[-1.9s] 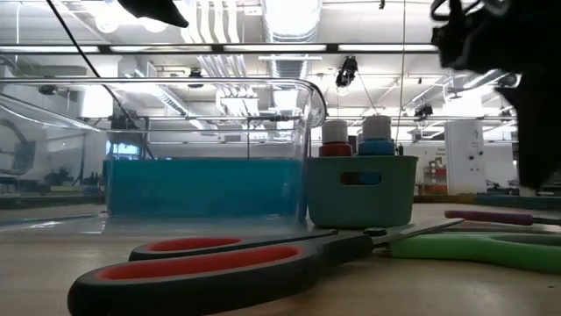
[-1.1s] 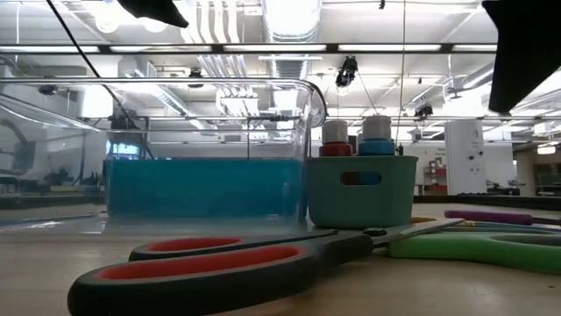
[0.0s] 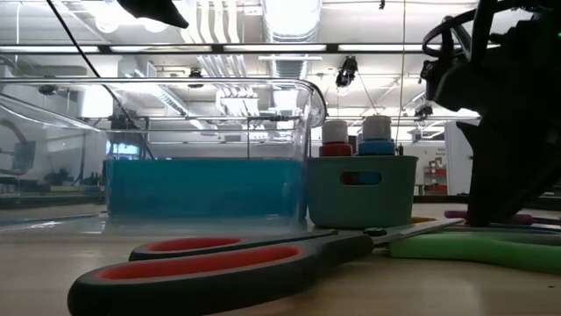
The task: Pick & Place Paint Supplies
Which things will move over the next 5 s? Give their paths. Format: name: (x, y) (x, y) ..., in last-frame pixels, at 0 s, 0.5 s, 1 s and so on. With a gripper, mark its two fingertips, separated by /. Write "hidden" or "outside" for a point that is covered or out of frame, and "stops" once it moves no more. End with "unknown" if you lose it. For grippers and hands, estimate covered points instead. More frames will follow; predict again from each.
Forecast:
blue paintbrush: (489, 226) (489, 226) (494, 207) (515, 210) (508, 228) stops
robot's right gripper: (471, 223)/(487, 222) (452, 233)/(467, 231) (474, 231)/(475, 231) (475, 164)/(475, 164) (476, 136)/(477, 136) (439, 160)/(444, 164) (424, 183)/(437, 192) (414, 206)/(423, 209) (416, 220)/(424, 222) (410, 254)/(418, 253) (446, 243)/(446, 242)

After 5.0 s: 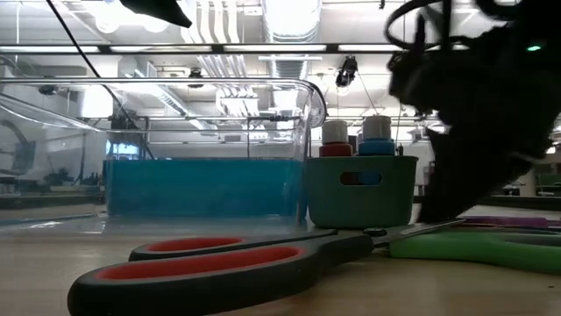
blue paintbrush: (510, 227) (507, 109) (421, 21) (288, 30) (258, 88) (235, 126) (239, 129) hidden hidden hidden hidden
robot's right gripper: (446, 243)/(446, 242) (447, 121)/(448, 121) outside outside (229, 50)/(229, 51) (207, 90)/(208, 91) (212, 96)/(213, 96) (215, 87)/(222, 95) (289, 18)/(294, 37) (344, 49)/(352, 62) (386, 78)/(386, 79)

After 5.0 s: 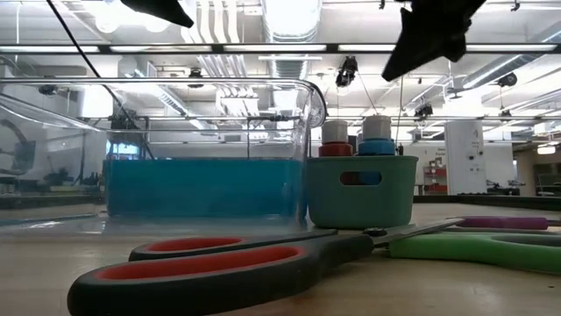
green basket of paint bottles: (360, 190) (360, 190) (360, 190) (360, 190) (360, 190) (362, 190) (365, 190) (365, 190) (365, 190) (369, 188) (373, 186)
robot's right gripper: (386, 78)/(386, 79) (418, 137)/(418, 138) (407, 166)/(407, 166) (397, 172)/(397, 172) (388, 172)/(388, 173) (389, 170)/(389, 170) (400, 159)/(400, 159) (425, 129)/(425, 130) (414, 135)/(414, 135) (404, 138)/(404, 138) (417, 159)/(417, 159)

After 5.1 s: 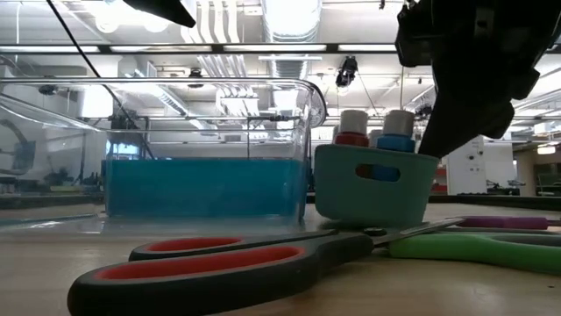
robot's left gripper: (183, 6)/(196, 17) (183, 6)/(196, 16) (183, 6)/(196, 17) (183, 6)/(196, 16) (186, 19)/(210, 28) (217, 76)/(234, 73) (238, 96)/(249, 97) (217, 126)/(228, 128) (207, 146)/(220, 143) (201, 163)/(216, 161) (200, 187)/(213, 188)
robot's right gripper: (420, 161)/(420, 162) (415, 148)/(415, 148) (408, 117)/(408, 118) (392, 77)/(393, 77) (380, 76)/(380, 77) (375, 94)/(375, 94) (372, 100)/(372, 100) (370, 97)/(370, 97) (371, 92)/(371, 92) (371, 91)/(371, 91) (372, 96)/(372, 97)

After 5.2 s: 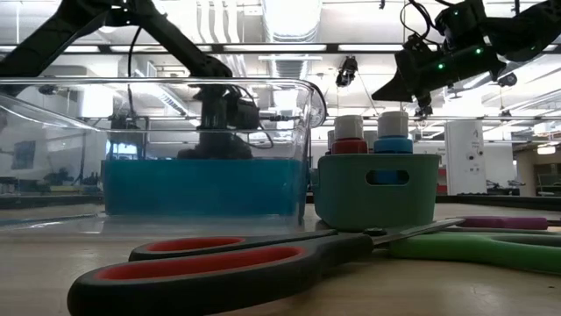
blue paintbrush: hidden hidden hidden hidden hidden hidden (215, 142) (232, 137) (249, 132) (216, 116) (170, 97)
robot's left gripper: (202, 188)/(211, 188) (200, 199)/(209, 199) (200, 201)/(209, 201) (197, 204)/(204, 204) (196, 200)/(197, 200) (219, 165)/(219, 165) (243, 124)/(244, 124) (257, 121)/(257, 121) (259, 129)/(259, 128) (253, 132)/(254, 125) (192, 101)/(197, 93)
robot's right gripper: (372, 96)/(372, 97) (374, 98)/(374, 98) (374, 99)/(374, 99) (374, 100)/(374, 100) (374, 100)/(374, 101) (375, 103)/(375, 103) (376, 107)/(376, 107) (376, 106)/(376, 106) stops

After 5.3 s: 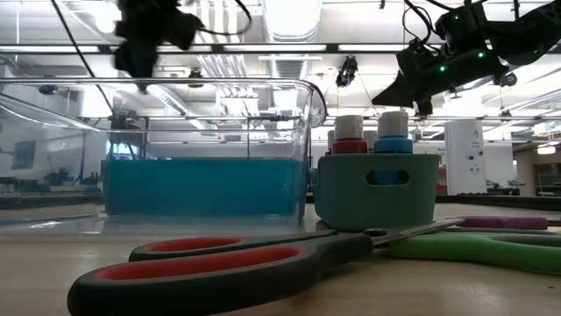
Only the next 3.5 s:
robot's left gripper: (146, 88)/(150, 78) outside outside outside outside outside outside outside
robot's right gripper: (372, 101)/(372, 101) (365, 88)/(365, 88) (368, 77)/(368, 77) (371, 82)/(371, 82) stops

